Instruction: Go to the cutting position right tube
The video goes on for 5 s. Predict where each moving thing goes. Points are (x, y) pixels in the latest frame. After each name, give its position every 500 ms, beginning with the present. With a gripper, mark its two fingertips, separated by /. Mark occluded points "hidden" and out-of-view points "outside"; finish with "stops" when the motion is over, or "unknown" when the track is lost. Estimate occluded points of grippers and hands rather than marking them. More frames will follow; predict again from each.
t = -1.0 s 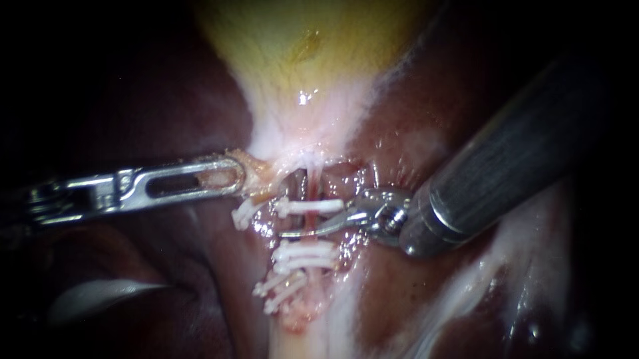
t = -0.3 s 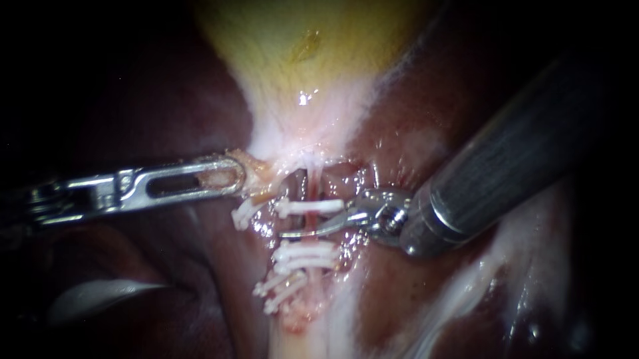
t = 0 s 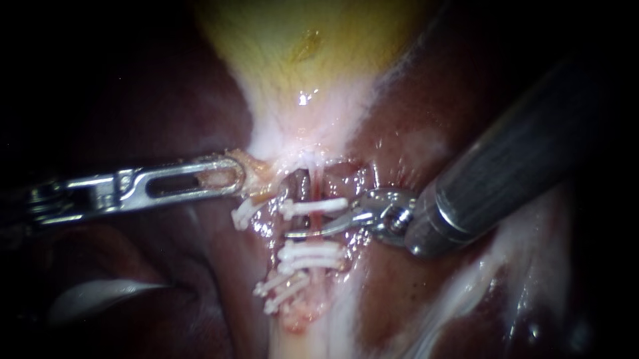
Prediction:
thin red tube with white clips: (316, 226) (329, 224) (332, 223) (324, 223) (320, 222) (320, 222) (321, 222) (321, 223) (316, 223) (309, 222) (304, 223)
right gripper: (286, 234)/(289, 229) (305, 230)/(308, 223) (326, 226)/(327, 210) (332, 230)/(334, 201) (332, 233)/(334, 199) (324, 240)/(330, 207) (305, 248)/(316, 214) (294, 249)/(305, 216) (289, 257)/(298, 220) (274, 251)/(277, 217) (269, 247)/(264, 217)

